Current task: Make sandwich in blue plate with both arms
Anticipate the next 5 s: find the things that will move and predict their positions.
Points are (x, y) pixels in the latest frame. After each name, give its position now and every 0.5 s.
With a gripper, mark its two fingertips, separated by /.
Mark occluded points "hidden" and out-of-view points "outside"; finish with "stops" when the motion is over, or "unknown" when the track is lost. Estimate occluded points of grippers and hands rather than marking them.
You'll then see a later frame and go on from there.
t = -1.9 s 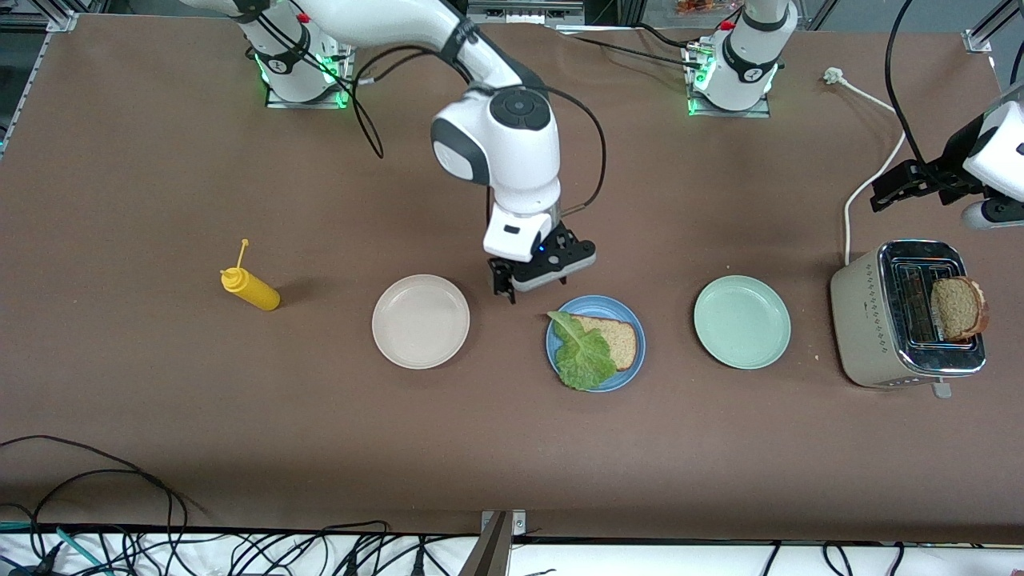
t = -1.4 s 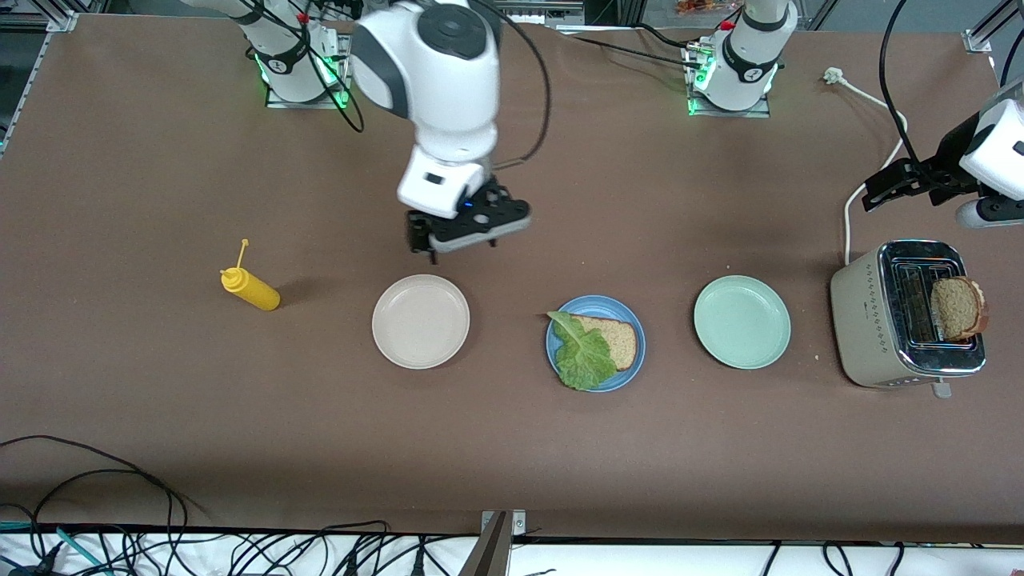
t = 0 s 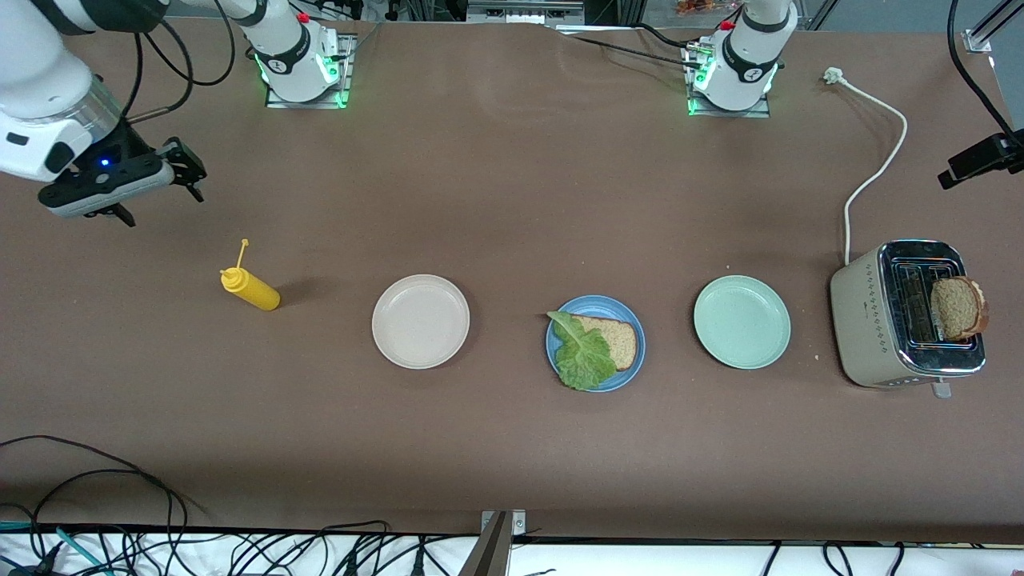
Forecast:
robot's left gripper: (944, 181)/(1006, 167) (920, 181)/(984, 169) (906, 181)/(970, 171) stops
robot's right gripper: (133, 222)/(195, 200) (111, 235)/(170, 209) (122, 257)/(165, 219) (146, 275)/(178, 231) (176, 293)/(202, 251) (182, 299)/(208, 256) (196, 295)/(220, 254) (211, 288)/(231, 248) (225, 290)/(244, 251) (234, 295)/(254, 256) (239, 299)/(261, 262)

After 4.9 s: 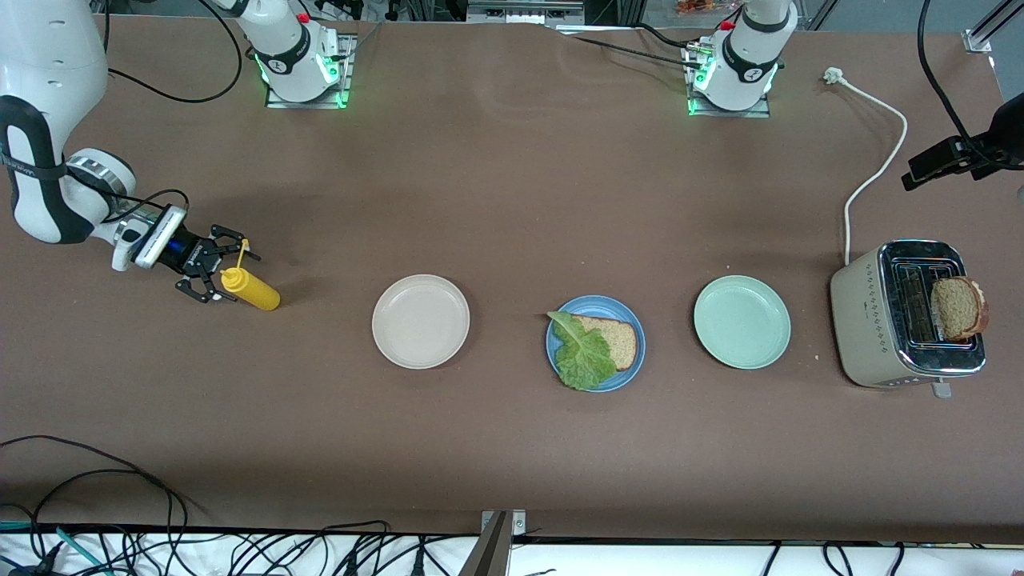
yellow mustard bottle: (251, 288) (251, 288) (253, 287) (249, 291) (240, 303) (236, 317) (270, 326) (352, 320) (437, 303) (487, 290) (493, 291)
robot's right gripper: (238, 298)/(260, 261) (242, 301)/(264, 263) (252, 297)/(264, 276) (252, 298)/(255, 292) (233, 309)/(236, 303) (225, 320)/(227, 314) (263, 331)/(267, 324) (340, 327)/(345, 321) (425, 310)/(429, 304) (484, 292)/(485, 290) (487, 294)/(487, 293)

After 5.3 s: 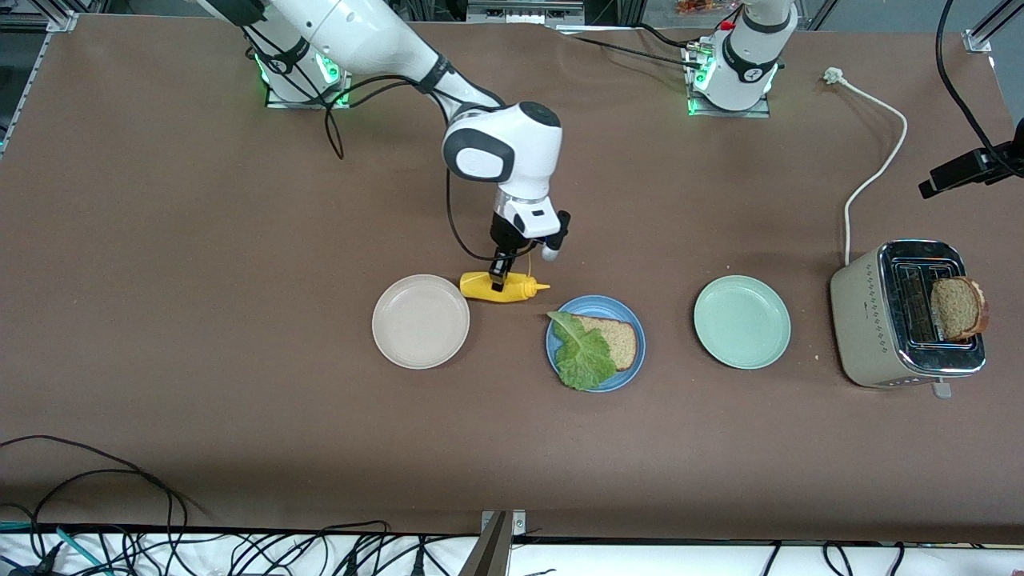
yellow mustard bottle: (501, 286) (512, 300) (511, 319) (509, 329) (509, 330) (511, 324) (496, 300) (464, 279) (412, 262) (353, 254) (298, 250)
robot's left gripper: (924, 190)/(982, 178) (924, 190)/(982, 178) (924, 190)/(982, 178) (924, 190)/(982, 178) (924, 190)/(982, 178) (924, 191)/(982, 178) (919, 197)/(976, 184) (918, 220)/(984, 208) (891, 212)/(968, 204) (942, 230)/(1019, 217) (964, 272)/outside
robot's right gripper: (497, 291)/(498, 290) (508, 305)/(508, 305) (507, 330)/(508, 329) (506, 334)/(506, 333) (506, 334)/(507, 333) (508, 330)/(508, 329) (502, 309)/(502, 308) (462, 275)/(463, 274) (406, 269)/(407, 268) (347, 259)/(348, 257) (293, 257)/(294, 255)

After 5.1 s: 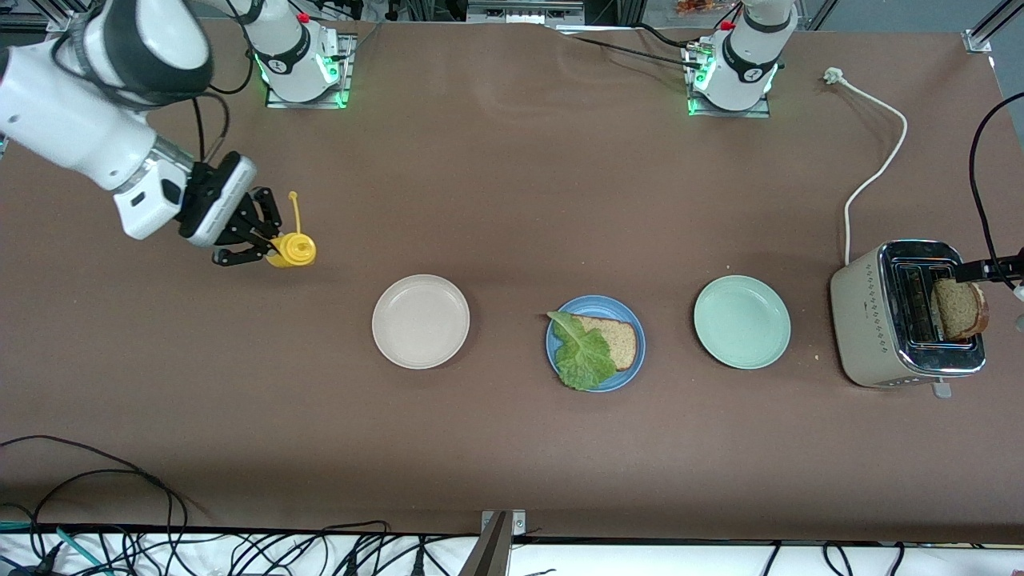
yellow mustard bottle: (293, 250) (283, 254) (280, 258) (283, 262) stops
bread slice: (955, 307) (955, 307) (955, 307) (955, 307) (957, 307) (959, 308) (962, 305) (968, 291) (960, 279) (893, 275) (828, 272)
robot's left gripper: (964, 275)/outside (960, 289)/(1020, 289) (967, 291)/(1005, 292) (963, 294)/(1013, 294) (975, 296)/(993, 297) (980, 296)/(986, 297) (986, 298)/(990, 298) (1018, 281)/(1022, 281) (1020, 257)/outside (948, 254)/(952, 255) (870, 261)/(872, 262)
robot's right gripper: (289, 256)/(290, 254) (275, 258)/(275, 256) (283, 263)/(283, 262) (290, 267)/(290, 266) (287, 267)/(287, 265) (281, 271)/(281, 270) (285, 274)/(285, 273) (282, 284)/(285, 263) (265, 293)/(271, 252) (223, 287)/(229, 243) (168, 288)/(170, 239)

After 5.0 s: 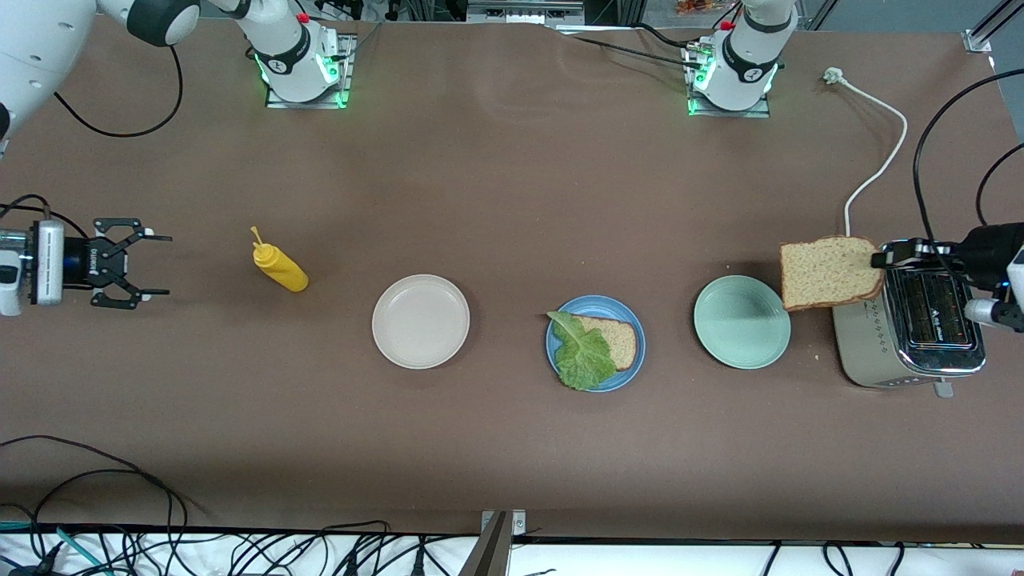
bread slice: (832, 272) (789, 276) (696, 303) (621, 325) (598, 333) stops
robot's left gripper: (874, 260)/(877, 261) (836, 265)/(838, 266) (732, 291)/(734, 292) (652, 313)/(654, 313) (626, 323)/(628, 323) (619, 322)/(622, 322) (621, 324)/(640, 326) (640, 333)/(665, 335) (682, 314)/(717, 324) (713, 296)/(751, 307) (807, 262)/(859, 276)
robot's right gripper: (171, 289)/(173, 240) (141, 278)/(145, 227) (139, 257)/(148, 210) (149, 208)/(180, 174) (140, 167)/(197, 143) (142, 181)/(200, 164) (155, 170)/(213, 156) (133, 181)/(196, 168) (93, 194)/(162, 187) (76, 200)/(145, 198) (67, 223)/(136, 222)

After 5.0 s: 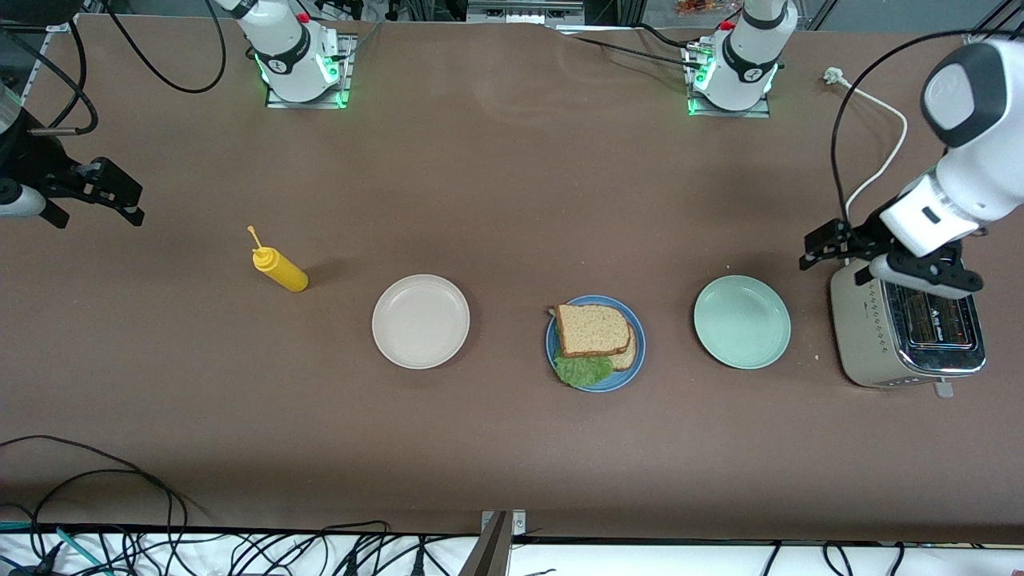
robot's left gripper: (802, 266)/(853, 280) (868, 209)/(936, 224) (881, 180)/(953, 176) stops
robot's right gripper: (68, 223)/(137, 221) (54, 225)/(124, 224) (52, 227)/(121, 227) (54, 242)/(122, 243) (50, 243)/(117, 245) (50, 245)/(118, 247) (43, 245)/(110, 248) stops

